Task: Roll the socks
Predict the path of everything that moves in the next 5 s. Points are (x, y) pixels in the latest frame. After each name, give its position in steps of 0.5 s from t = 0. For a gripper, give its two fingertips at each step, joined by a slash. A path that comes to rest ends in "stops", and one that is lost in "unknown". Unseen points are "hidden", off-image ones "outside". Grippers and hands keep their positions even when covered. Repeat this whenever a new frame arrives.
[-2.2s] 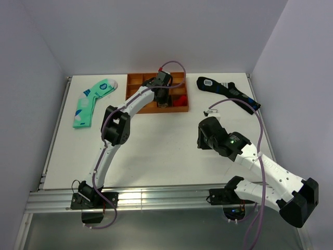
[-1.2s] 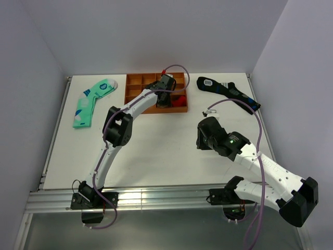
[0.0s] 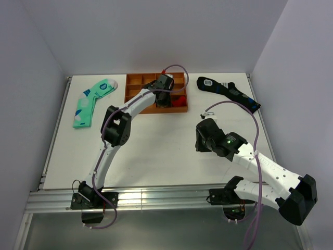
orange compartment tray: (156, 93) (155, 94) (155, 96) (154, 96) (154, 96) (152, 97) (151, 97) stops
rolled brown argyle sock: (162, 102) (162, 104) (161, 105) (160, 106) (160, 106) (159, 107) (158, 107) stops
rolled red sock: (179, 102) (178, 103) (178, 105) (177, 106) (177, 106) (175, 107) (174, 107) stops
robot's left gripper: (160, 105)/(164, 106) (160, 105)/(166, 106) (158, 107)/(164, 108) (158, 108)/(164, 109) (157, 107)/(163, 108) (154, 108)/(163, 109) (153, 108)/(162, 109) (152, 108)/(161, 108) (152, 108)/(162, 109) (151, 107)/(162, 108) (150, 105)/(161, 106)

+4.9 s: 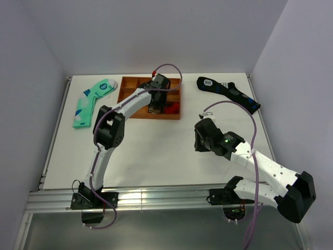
robot's right gripper: (195, 145)/(199, 145) (195, 146)/(199, 146) (195, 146)/(199, 146) (195, 146)/(199, 146) (195, 146)/(199, 146) (195, 146)/(198, 146) (195, 146)/(198, 146) (192, 144)/(194, 144) (189, 141)/(192, 141) (189, 132)/(191, 133) (179, 119)/(182, 120)

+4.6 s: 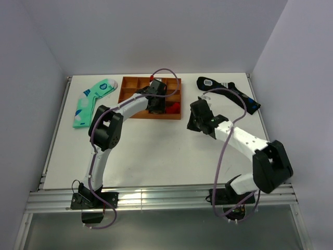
robot's left gripper: (153, 109)/(162, 109) (153, 109)/(162, 109) (153, 109)/(162, 109) (153, 109)/(162, 109) (154, 109)/(162, 109) (153, 108)/(163, 108) (150, 103)/(165, 102) (143, 106)/(158, 104) (144, 97)/(160, 94) (142, 100)/(157, 97) (133, 107)/(148, 105)
robot's right gripper: (188, 125)/(190, 126) (180, 115)/(183, 116) (182, 107)/(184, 108) (181, 107)/(184, 108) (180, 109)/(181, 109) (180, 109)/(181, 109) (181, 108)/(181, 108) (181, 107)/(182, 107) (182, 105)/(183, 105) (182, 104)/(188, 105) (186, 89)/(201, 94)

